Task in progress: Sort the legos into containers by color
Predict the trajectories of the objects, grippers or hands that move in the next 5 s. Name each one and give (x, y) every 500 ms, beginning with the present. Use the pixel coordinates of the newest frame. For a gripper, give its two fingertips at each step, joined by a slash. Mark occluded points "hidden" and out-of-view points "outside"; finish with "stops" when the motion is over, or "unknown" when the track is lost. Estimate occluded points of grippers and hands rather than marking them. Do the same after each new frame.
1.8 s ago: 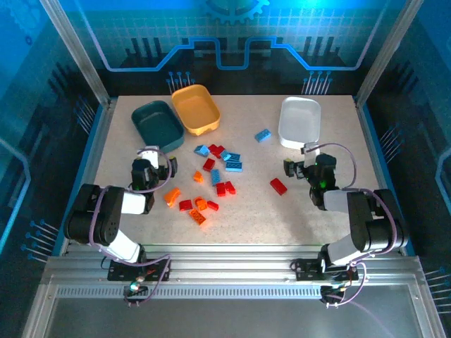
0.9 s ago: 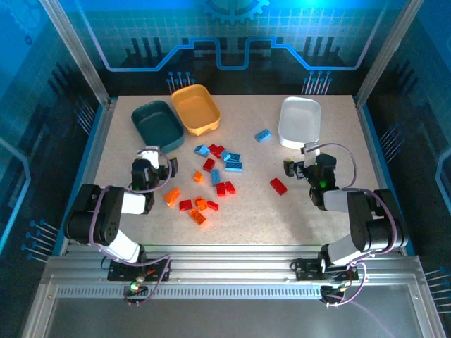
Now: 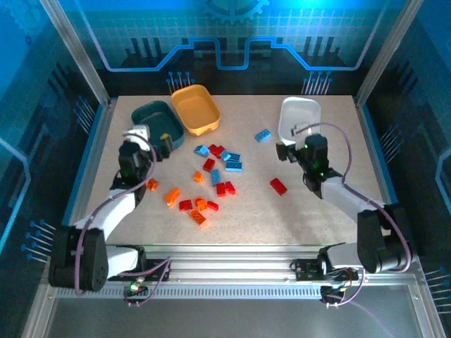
dark green container: (158, 127) (158, 127) (158, 127) (158, 127) (158, 127) (160, 125) (164, 121) (169, 120) (174, 122) (177, 124) (178, 124)
orange container: (196, 110) (196, 110) (196, 110) (196, 110) (196, 110) (198, 110) (202, 112) (207, 115) (213, 118) (217, 120) (217, 120)
white container: (300, 123) (300, 123) (300, 123) (300, 123) (300, 123) (298, 123) (293, 113) (276, 111) (262, 118) (258, 122) (258, 122)
blue lego brick: (263, 135) (263, 135) (263, 135) (263, 135) (263, 135) (263, 135) (263, 135) (261, 140) (259, 147) (258, 151) (258, 151)
robot's left gripper: (139, 137)/(165, 136) (139, 130)/(154, 117) (171, 124)/(185, 115) (168, 127)/(182, 119) (169, 126)/(183, 120) (178, 124)/(184, 122) (183, 123)/(185, 122) (185, 123)/(188, 123) (194, 129)/(196, 128) (196, 129)/(200, 129) (194, 126)/(205, 125)
robot's right gripper: (283, 142)/(307, 136) (306, 114)/(327, 122) (307, 121)/(322, 129) (305, 131)/(318, 137) (306, 132)/(316, 137) (310, 138)/(313, 139) (305, 125)/(307, 126) (288, 120)/(290, 121) (275, 133)/(277, 133) (273, 134)/(275, 135) (270, 132)/(278, 134)

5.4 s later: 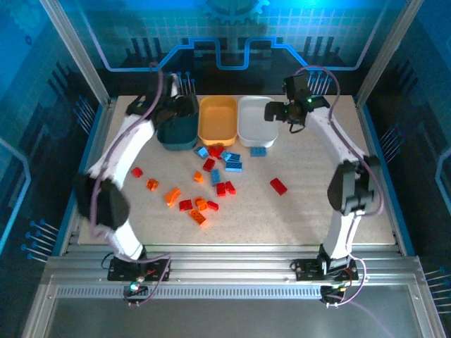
long red lego brick: (278, 186) (278, 186) (276, 175) (272, 156) (269, 137) (264, 131) (259, 134) hidden hidden hidden hidden
robot's left gripper: (175, 108)/(193, 104) (161, 175)/(177, 164) (171, 185)/(185, 173) (169, 191)/(183, 180) (169, 191)/(183, 177) (166, 194)/(179, 180) (164, 197)/(178, 182) (167, 205)/(179, 190) (165, 204)/(177, 190) stops
robot's right gripper: (270, 115)/(293, 117) (269, 162)/(284, 162) (270, 189)/(287, 186) (275, 178)/(280, 177) (265, 131)/(271, 131) (255, 122)/(266, 122) (251, 146)/(270, 146) (249, 159)/(271, 160) (250, 153)/(267, 154) (252, 154)/(265, 155) (242, 152)/(256, 151)

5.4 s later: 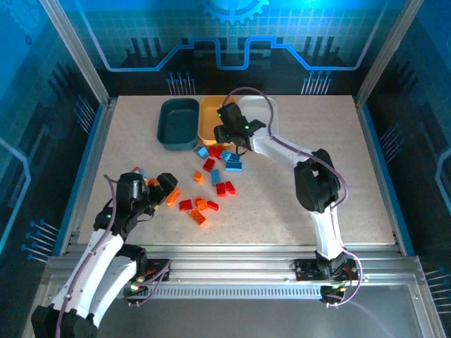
curved orange lego brick: (172, 196) (172, 196) (172, 197) (173, 197) (174, 198) (176, 200) (177, 201) (181, 167) (185, 131) stops
robot's left gripper: (160, 197)/(174, 181) (160, 196)/(175, 180) (159, 198)/(175, 183) (160, 197)/(180, 187) (172, 192)/(190, 187) (172, 196)/(188, 192) (173, 196)/(179, 195) (175, 167)/(180, 166) (179, 126)/(184, 125) (175, 124)/(191, 119) (169, 130)/(189, 117)
robot's right gripper: (221, 133)/(234, 131) (214, 131)/(230, 126) (225, 140)/(245, 135) (238, 156)/(259, 152) (241, 155)/(262, 151) (241, 155)/(262, 152) (248, 160)/(267, 157) (256, 172)/(275, 169) (266, 168)/(286, 168) (259, 173)/(279, 172) (240, 173)/(259, 167)

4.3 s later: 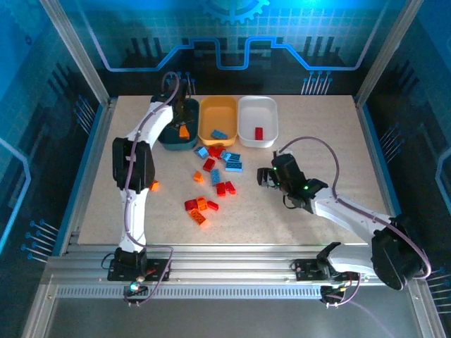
blue lego brick: (234, 166) (234, 166) hidden (234, 166) (235, 167) hidden hidden hidden hidden hidden (226, 131)
robot's left gripper: (176, 124)/(187, 121) (169, 129)/(191, 118) (179, 139)/(192, 121) (181, 142)/(193, 123) (182, 141)/(193, 122) (186, 144)/(196, 126) (186, 143)/(197, 125) (190, 144)/(203, 129) (188, 142)/(203, 129) (187, 141)/(202, 127) (198, 144)/(213, 131)
robot's right gripper: (263, 171)/(283, 171) (246, 176)/(264, 172) (227, 168)/(246, 161) (225, 166)/(247, 164) (231, 165)/(244, 164) (240, 167)/(254, 165) (258, 124)/(271, 125) (252, 129)/(266, 128) (219, 129)/(236, 126) (227, 128)/(244, 123) (225, 195)/(238, 187)

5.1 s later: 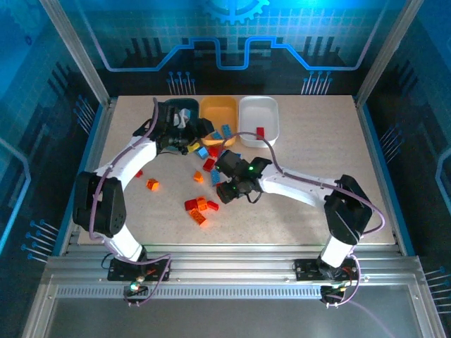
red lego brick: hidden hidden hidden hidden (262, 125) (257, 108) stops
small red lego brick: (137, 172) (137, 172) (137, 172) (137, 172) (137, 172) (137, 172) hidden (137, 172) (137, 172) (137, 171) (157, 158)
robot's left gripper: (199, 144)/(213, 131) (201, 144)/(216, 131) (201, 142)/(215, 130) (200, 142)/(214, 129) (199, 142)/(214, 129) (188, 152)/(204, 138) (135, 168)/(147, 150) (132, 178)/(143, 164) (129, 172)/(139, 161) (131, 177)/(139, 168) (144, 166)/(149, 161)
robot's right gripper: (225, 195)/(238, 187) (228, 198)/(239, 191) (231, 192)/(236, 189) (260, 143)/(265, 142) (260, 121)/(268, 120) (264, 131)/(278, 131) (252, 165)/(266, 163) (257, 166)/(271, 164) (259, 165)/(272, 164) stops

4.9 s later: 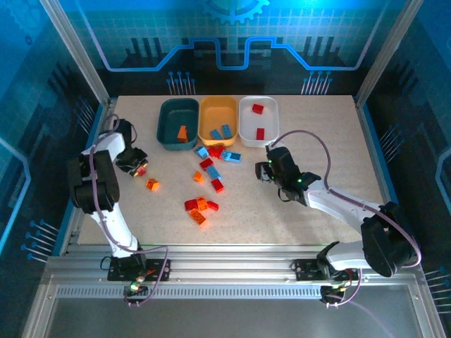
small red lego brick: (140, 170) (225, 110) (251, 120) (249, 130) stops
blue lego brick: (214, 173) (214, 173) (214, 173) (214, 173) (214, 173) (214, 173) (217, 152) (222, 128) (218, 129) (221, 132) (221, 133)
robot's left gripper: (137, 172)/(143, 167) (218, 110)/(224, 107) (249, 121)/(255, 118) (244, 115)/(260, 109) (214, 156)/(230, 153) (206, 177)/(221, 171) (208, 174)/(214, 172) (218, 137)/(224, 135) (212, 126)/(217, 124) (207, 122)/(226, 114) (169, 146)/(190, 134)
robot's right gripper: (260, 165)/(273, 164) (281, 166)/(293, 169) (279, 168)/(291, 172) (274, 169)/(288, 173) (271, 168)/(286, 172) (270, 169)/(284, 173) (269, 168)/(284, 171) (269, 168)/(284, 171) (269, 168)/(283, 171) (267, 169)/(281, 172) (227, 181)/(244, 177)

